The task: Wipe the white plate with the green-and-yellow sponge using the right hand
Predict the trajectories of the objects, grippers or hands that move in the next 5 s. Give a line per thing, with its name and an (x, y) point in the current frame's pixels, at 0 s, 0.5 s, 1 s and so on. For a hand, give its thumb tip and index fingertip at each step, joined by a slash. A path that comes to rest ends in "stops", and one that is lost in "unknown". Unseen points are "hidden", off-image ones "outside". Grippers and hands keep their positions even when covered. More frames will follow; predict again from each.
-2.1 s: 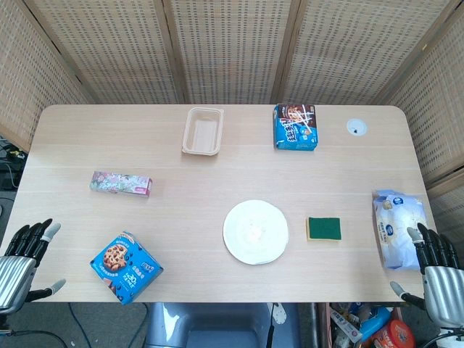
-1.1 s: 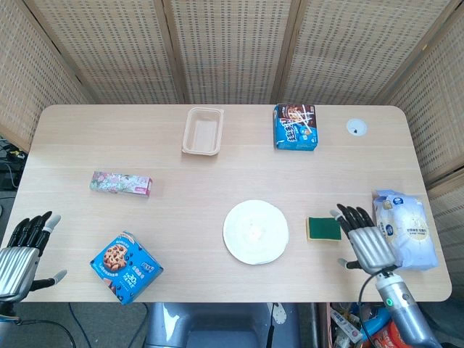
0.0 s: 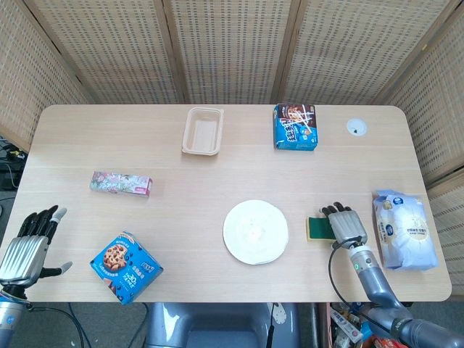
green-and-yellow sponge: (323, 229) (322, 228) (302, 217) (265, 213) (255, 219) (259, 221) (262, 225) (261, 224) (263, 225) (266, 229) (261, 221)
left robot hand: (72, 262)/(66, 209) (72, 262)/(66, 209) (72, 260)/(64, 207) (68, 256)/(59, 202) (66, 256)/(57, 202) (66, 257)/(56, 203) (66, 258)/(57, 204) stops
right robot hand: (331, 244)/(320, 210) (329, 240)/(322, 212) (308, 230)/(297, 204) (269, 225)/(253, 203) (264, 229)/(241, 208) (269, 230)/(245, 212) (272, 232)/(248, 218) (271, 230)/(247, 218) (273, 228)/(248, 222) (277, 231)/(253, 227) (271, 228)/(246, 214)

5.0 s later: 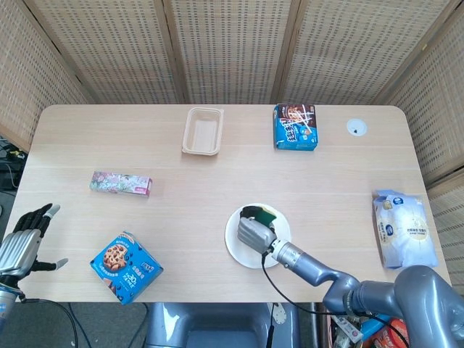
green-and-yellow sponge: (262, 220) (244, 238) (240, 242) (235, 236) (238, 237) (240, 240) (242, 234) (248, 232) (252, 236) stops
right robot hand: (272, 227)/(246, 213) (254, 245)/(236, 219) (243, 254)/(238, 230) (237, 248)/(232, 224) (240, 249)/(235, 226) (243, 252)/(238, 229) (244, 246)/(240, 223) (250, 244)/(246, 221) (255, 248)/(251, 225) stops

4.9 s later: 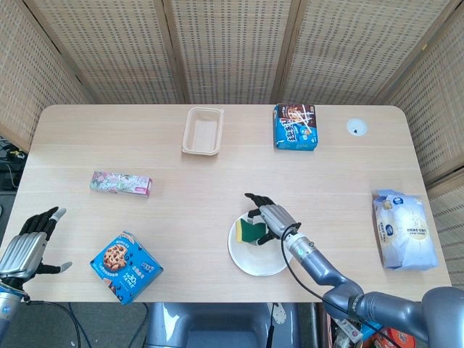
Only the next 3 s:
green-and-yellow sponge: (251, 231) (255, 246) (255, 245) (252, 232) (270, 205) (296, 191) (297, 186)
right robot hand: (254, 244)/(249, 220) (261, 256)/(253, 234) (261, 255)/(253, 234) (257, 243)/(250, 220) (275, 216)/(269, 193) (303, 203)/(295, 174) (303, 202)/(294, 161)

